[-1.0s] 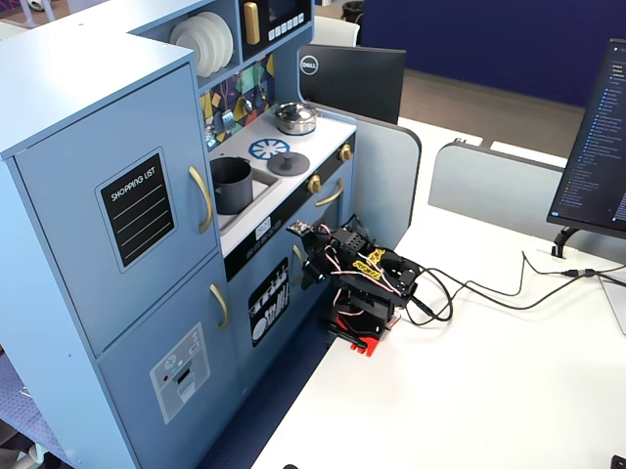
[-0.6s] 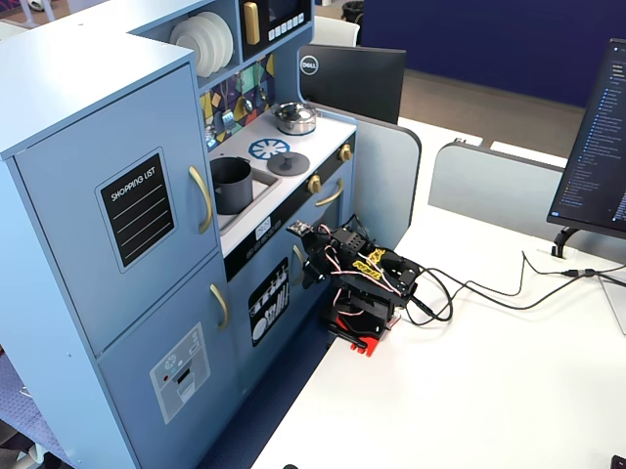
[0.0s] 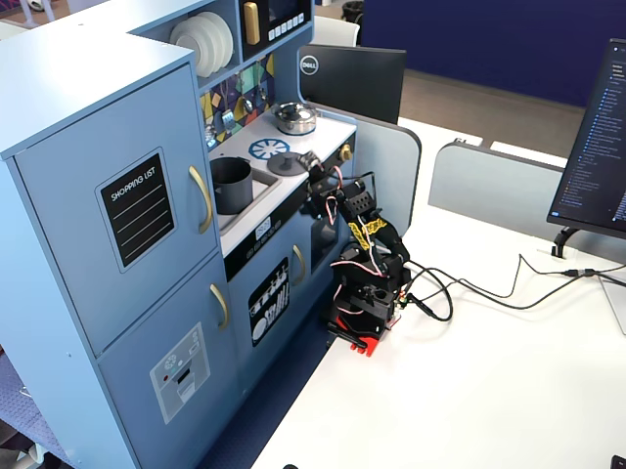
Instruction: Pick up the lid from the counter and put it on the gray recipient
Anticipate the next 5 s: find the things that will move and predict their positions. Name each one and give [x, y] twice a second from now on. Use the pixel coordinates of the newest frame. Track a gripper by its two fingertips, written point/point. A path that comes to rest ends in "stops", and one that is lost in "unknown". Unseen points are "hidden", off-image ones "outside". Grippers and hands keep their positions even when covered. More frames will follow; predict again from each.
gray pot lid: [288, 163] [288, 163] [288, 163] [288, 164] [288, 165] [287, 164] [284, 160] [264, 145] [242, 155] [232, 164] [231, 170]
black robot gripper: [300, 213]/[305, 211] [307, 166]/[319, 164] [291, 163]/[317, 158] [285, 163]/[306, 158] [279, 163]/[296, 158] [276, 161]/[289, 157] [278, 157]/[286, 154] [260, 143]/[267, 140] [237, 154]/[242, 149] [227, 165]/[232, 159] [224, 171]/[230, 164]

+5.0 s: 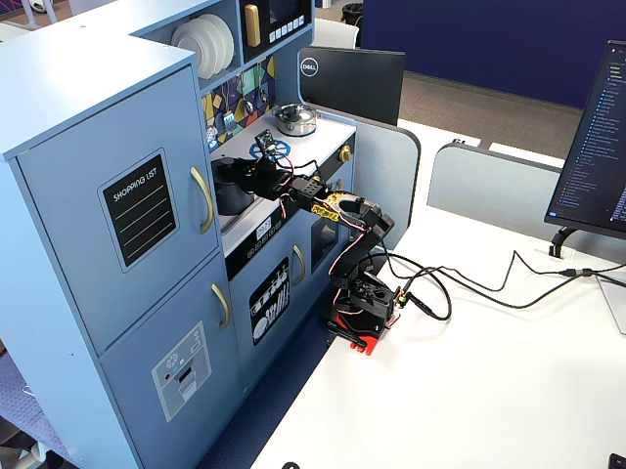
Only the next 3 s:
black robot gripper: [224, 171]/[230, 164] [220, 173]/[230, 164] [218, 173]/[230, 165] [217, 188]/[248, 172] [293, 238]/[299, 230] [301, 288]/[304, 285] [302, 289]/[305, 286]

